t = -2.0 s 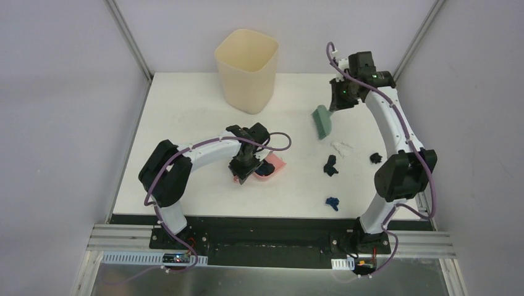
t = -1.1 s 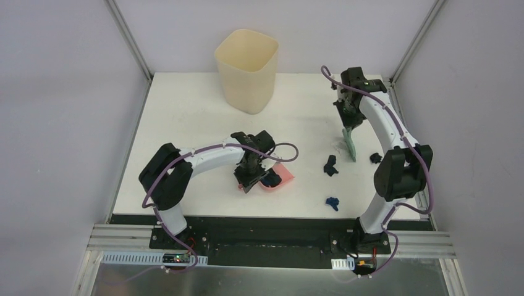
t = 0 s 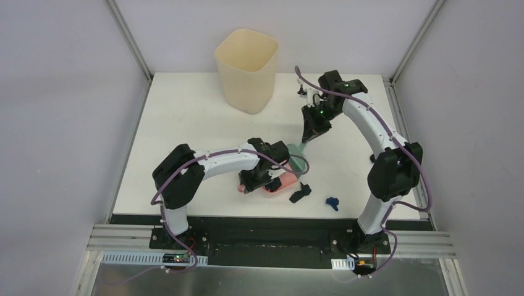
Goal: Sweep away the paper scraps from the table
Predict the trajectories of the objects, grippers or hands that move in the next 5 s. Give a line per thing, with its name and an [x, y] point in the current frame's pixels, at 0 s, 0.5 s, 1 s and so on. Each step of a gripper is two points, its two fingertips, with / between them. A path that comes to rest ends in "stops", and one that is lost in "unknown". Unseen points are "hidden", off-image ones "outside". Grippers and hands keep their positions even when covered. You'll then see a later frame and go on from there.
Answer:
pink dustpan: [277, 180] [269, 182] [273, 186] [273, 186] [272, 185] [256, 154] [245, 160] [243, 169] [255, 178] [261, 193] [265, 193]
green hand brush: [299, 155] [306, 146] [308, 146] [310, 146] [310, 146] [295, 137] [269, 143] [267, 155] [298, 158] [313, 184] [309, 161]
white paper scrap: [287, 169] [270, 175] [275, 177] [277, 173] [276, 175] hidden hidden hidden hidden [283, 153] [281, 147]
long black paper scrap: [300, 193] [300, 193] [300, 193] [300, 193] [300, 193] [300, 193] [300, 193] [300, 193] [300, 193] [300, 194] [294, 172]
black and navy paper clump: [273, 185] [264, 187] [270, 190] [272, 190] [270, 188] [257, 164] [248, 168] [246, 174] [259, 182] [268, 194] [274, 193]
robot's left gripper: [244, 187]/[246, 192] [232, 190]/[235, 195] [241, 195]/[245, 201] [244, 187]/[250, 196] [244, 193]/[246, 197] [228, 172]/[232, 176] [209, 177]/[214, 182] [216, 180]/[220, 184] [230, 184]/[233, 188] [232, 196]/[235, 201] [236, 199]/[238, 204]
robot's right gripper: [305, 141]/[305, 141] [316, 132]/[317, 131] [320, 131]/[321, 131] [321, 132]/[322, 132] [321, 132]/[322, 132] [307, 122]/[308, 122] [260, 132]/[261, 132] [275, 140]/[276, 140] [317, 130]/[318, 130] [323, 165]/[324, 165] [314, 137]/[315, 137]

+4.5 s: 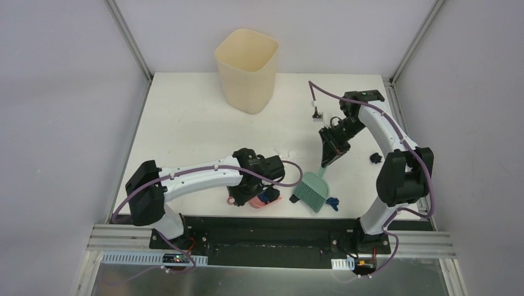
pink dustpan: [261, 194] [265, 193] [267, 191] [263, 178] [266, 171] [269, 168] [274, 158] [273, 136] [264, 104] [259, 78] [250, 61]
green hand brush: [314, 187] [309, 159] [306, 134] [306, 127] [282, 142] [294, 150] [309, 142] [313, 149] [303, 153] stops
white paper scrap: [283, 153] [281, 147] [279, 142] [280, 141] hidden hidden hidden hidden [270, 90] [266, 64] [256, 47]
long black paper scrap: [300, 194] [293, 171] [289, 152] [290, 153] [284, 166] [281, 169] [286, 158] [287, 135] [277, 105] [276, 81] [268, 63]
black and navy paper clump: [269, 195] [275, 193] [279, 189] [274, 176] [274, 174] [273, 173] [276, 163] [276, 142] [266, 114] hidden hidden
robot's left gripper: [233, 197]/[236, 201] [236, 200]/[239, 204] [240, 198]/[243, 203] [239, 189]/[242, 192] [242, 183]/[245, 187] [244, 181]/[247, 186] [247, 172]/[250, 176] [247, 147]/[251, 151] [238, 122]/[242, 126] [239, 102]/[244, 106] [233, 89]/[238, 92]
robot's right gripper: [323, 165]/[324, 165] [313, 135]/[314, 134] [318, 116]/[319, 116] [312, 110]/[313, 110] [286, 133]/[286, 133] [300, 130]/[301, 130] [320, 123]/[321, 123] [321, 141]/[322, 141] stops

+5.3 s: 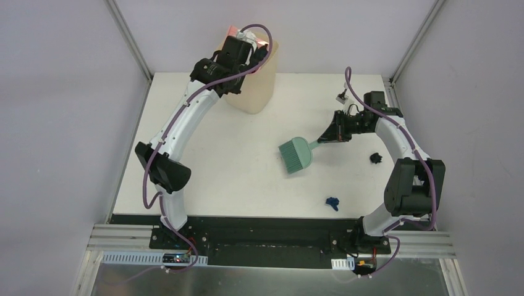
pink dustpan: [244, 52] [234, 43] [230, 36] [233, 38] [237, 41] [225, 32] [226, 49] [250, 104] [261, 151] [265, 168] [265, 171]
green hand brush: [300, 153] [300, 153] [300, 154] [299, 155] [299, 156] [299, 156] [301, 154] [307, 147] [316, 155] [319, 161] [324, 168]
white paper scrap: [248, 38] [243, 34] [236, 26] hidden hidden hidden hidden hidden hidden hidden hidden
long black paper scrap: [261, 53] [253, 48] [246, 45] hidden hidden hidden hidden hidden hidden hidden hidden
robot's left gripper: [227, 82]/[233, 84] [219, 74]/[224, 76] [209, 62]/[213, 66] [211, 59]/[213, 64] [213, 52]/[214, 56] [206, 60]/[210, 64] [210, 74]/[215, 77] [230, 121]/[235, 124] [236, 176]/[240, 179] [238, 181]/[243, 186] [239, 180]/[242, 184]
robot's right gripper: [319, 140]/[319, 140] [319, 140]/[319, 141] [319, 141]/[319, 141] [318, 143]/[319, 144] [318, 144]/[319, 144] [318, 144]/[319, 144] [320, 142]/[321, 142] [325, 136]/[326, 136] [339, 143]/[339, 143] stops

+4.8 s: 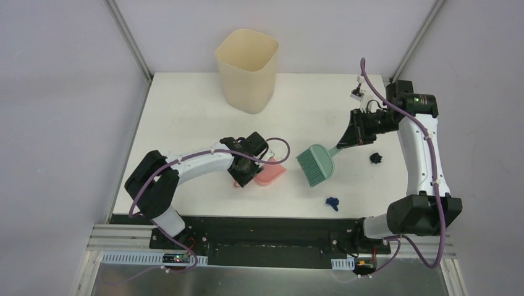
pink dustpan: [265, 172] [263, 169] [263, 170] [263, 171] [263, 172] [265, 175] [268, 177] [271, 179] [275, 178] stops
green hand brush: [319, 162] [333, 180] [341, 176] [346, 161] [365, 141] [385, 144] [368, 150] [342, 142] [347, 123] [338, 125] [309, 139]
small black paper scrap: [376, 158] [376, 158] [376, 158] [376, 158] [376, 158] [376, 158] [350, 157] [311, 158] [310, 158] [310, 158] [307, 164]
blue paper scrap: [332, 203] [332, 203] [332, 192] [334, 173] [345, 150] [351, 147] [342, 142] [329, 135] [328, 136] [328, 136] [302, 148]
robot's left gripper: [239, 179]/[244, 185] [236, 177]/[239, 182] [235, 178]/[239, 182] [236, 178]/[239, 182] [237, 179]/[240, 184] [238, 181]/[241, 185] [242, 184]/[245, 189] [243, 185]/[246, 189] [245, 183]/[248, 188] [249, 180]/[252, 185] [250, 181]/[253, 186]
robot's right gripper: [339, 146]/[339, 146] [344, 156]/[345, 156] [353, 175]/[353, 175] [352, 144]/[353, 143] [370, 128]/[371, 128] [400, 130]/[402, 130] [374, 139]/[375, 139] [353, 129]/[354, 129] [356, 110]/[357, 110] [343, 109]/[344, 108] [313, 124]/[314, 124]

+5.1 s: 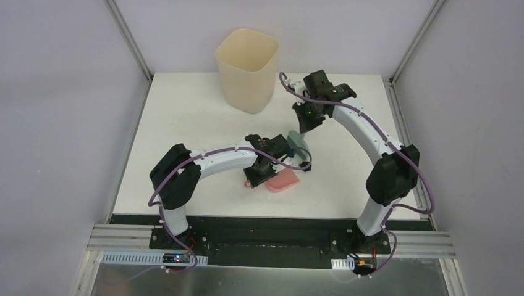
pink dustpan: [279, 179] [281, 177] [272, 181] [277, 184] [280, 183] [282, 174] [274, 112] [262, 63] [228, 23] [232, 20] [235, 29]
green hand brush: [299, 144] [287, 155] [318, 149] [314, 165] [315, 157] [329, 144] [305, 167] [298, 170] stops
small black paper scrap: [305, 166] [301, 173] [301, 173] [295, 175] [289, 177] [287, 171] [278, 122] [268, 78] hidden hidden hidden
blue paper scrap: [292, 152] hidden hidden hidden hidden hidden [269, 122] hidden hidden hidden hidden
robot's left gripper: [251, 181]/[254, 186] [253, 179]/[255, 184] [242, 178]/[244, 183] [249, 183]/[251, 188] [252, 183]/[253, 188] [252, 174]/[254, 179] [246, 129]/[250, 133] [241, 86]/[246, 89] [206, 51]/[211, 55] [203, 32]/[206, 37] [206, 35]/[207, 40]
robot's right gripper: [302, 131]/[303, 131] [293, 137]/[294, 137] [325, 130]/[326, 130] [321, 151]/[322, 151] [318, 143]/[319, 143] [344, 132]/[345, 132] [325, 156]/[326, 156] [321, 157]/[321, 158] stops

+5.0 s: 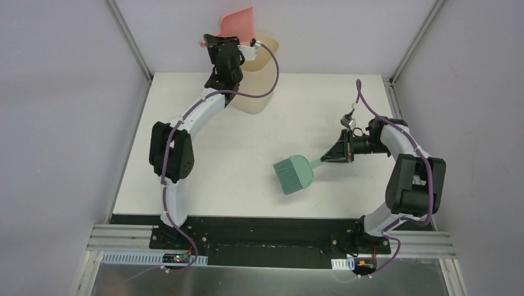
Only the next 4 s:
pink dustpan: [235, 29] [237, 32] [242, 34] [233, 19] [241, 69] [265, 138] [271, 162] [273, 166] [274, 170]
green hand brush: [298, 173] [298, 173] [298, 173] [298, 172] [300, 174] [301, 182] [294, 195] [294, 198] [295, 200]
robot's left gripper: [206, 35]/[207, 40] [208, 36]/[209, 41] [213, 36]/[213, 40] [206, 39]/[211, 43] [224, 93]/[229, 97] [245, 159]/[249, 163] [247, 177]/[250, 180] [247, 180]/[256, 190] [245, 171]/[259, 187]
robot's right gripper: [322, 159]/[322, 159] [322, 159]/[322, 159] [322, 159]/[322, 159] [322, 158]/[322, 158] [323, 159]/[323, 159] [324, 163]/[324, 163] [309, 176]/[309, 177] [308, 177]/[312, 180] [309, 175]/[322, 179]

